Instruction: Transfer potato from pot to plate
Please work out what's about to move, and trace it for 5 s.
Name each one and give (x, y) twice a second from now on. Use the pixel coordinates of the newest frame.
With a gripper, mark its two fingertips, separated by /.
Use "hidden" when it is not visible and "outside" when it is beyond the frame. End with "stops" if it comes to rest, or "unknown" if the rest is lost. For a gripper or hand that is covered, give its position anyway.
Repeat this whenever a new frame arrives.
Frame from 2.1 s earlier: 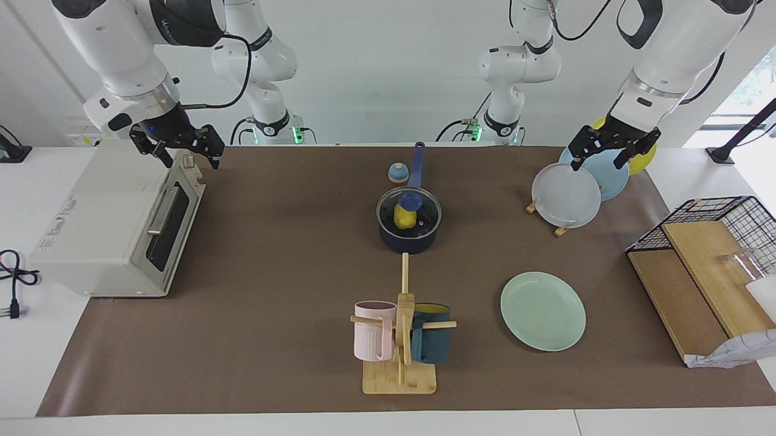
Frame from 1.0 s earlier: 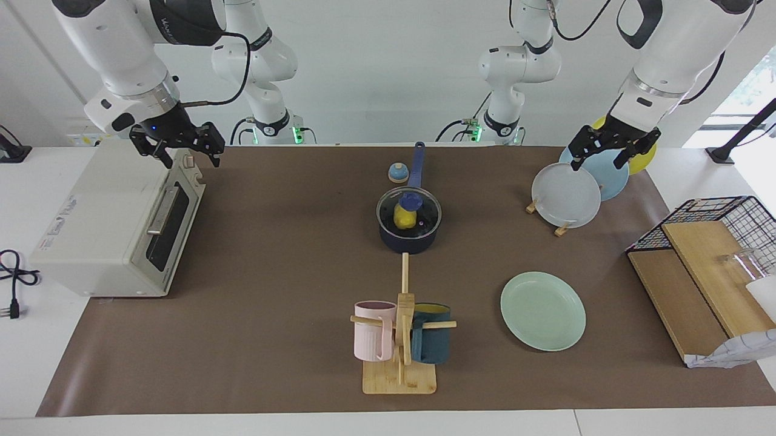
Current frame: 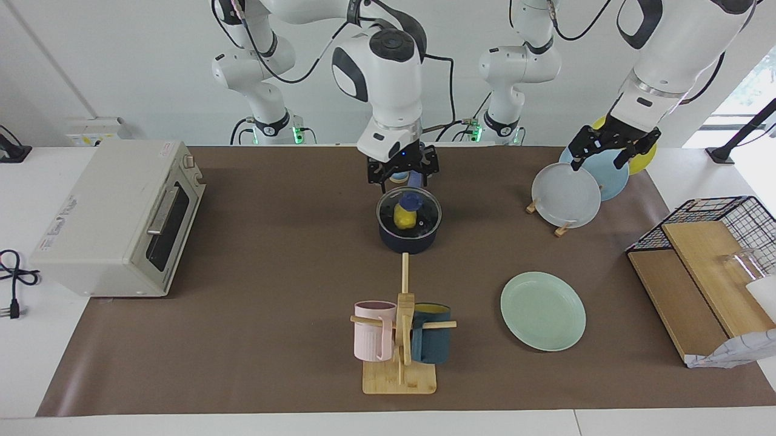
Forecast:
glass lid with blue knob: (409, 212) (409, 212) (409, 212) (409, 212) (409, 212) (387, 219) (330, 238) (243, 264) (231, 256) stops
robot's left gripper: (578, 168)/(617, 166) (578, 168)/(617, 166) (578, 168)/(617, 166) (578, 168)/(617, 166) (578, 168)/(617, 166) (578, 168)/(617, 166) (576, 168)/(616, 166) (564, 167)/(603, 165) (457, 184)/(492, 180) (414, 213)/(445, 207) (403, 216)/(433, 210)
robot's right gripper: (383, 191)/(421, 184) (398, 200)/(431, 193) (397, 206)/(429, 200) (397, 207)/(424, 201) (399, 207)/(422, 202) (393, 204)/(416, 200) (308, 237)/(334, 230) (227, 259)/(252, 250) (217, 250)/(241, 242) (199, 241)/(236, 231) (171, 191)/(215, 187)

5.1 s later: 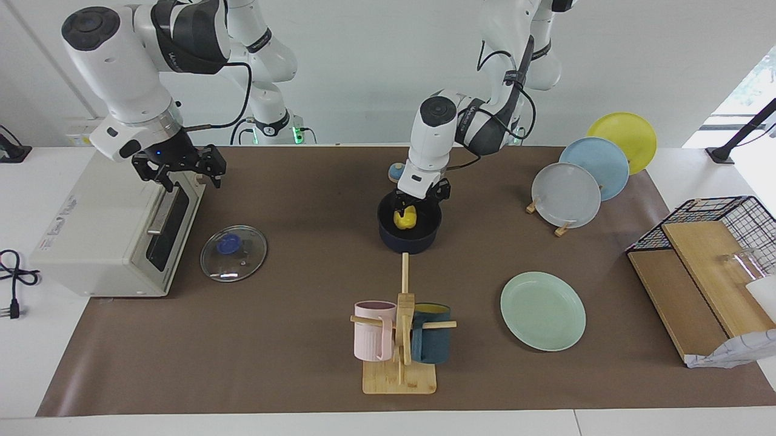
yellow potato: (405, 216) (405, 216) (404, 216) (404, 217) (406, 217) (452, 210) (530, 245) (552, 288) (545, 309) stops
robot's left gripper: (401, 216)/(431, 209) (394, 216)/(423, 208) (389, 217)/(417, 210) (390, 218)/(412, 212) (393, 218)/(412, 213) (436, 206)/(457, 200) (545, 236)/(568, 232) (540, 287)/(561, 283) (538, 306)/(559, 302) (542, 303)/(575, 297) (573, 233)/(610, 228)
robot's right gripper: (173, 189)/(217, 185) (177, 184)/(221, 181) (168, 185)/(212, 184) (168, 183)/(211, 181) (166, 183)/(209, 182) (164, 183)/(207, 182) (164, 183)/(207, 181) (164, 183)/(207, 181) (167, 183)/(210, 181) (167, 182)/(210, 181) (166, 169)/(209, 168)

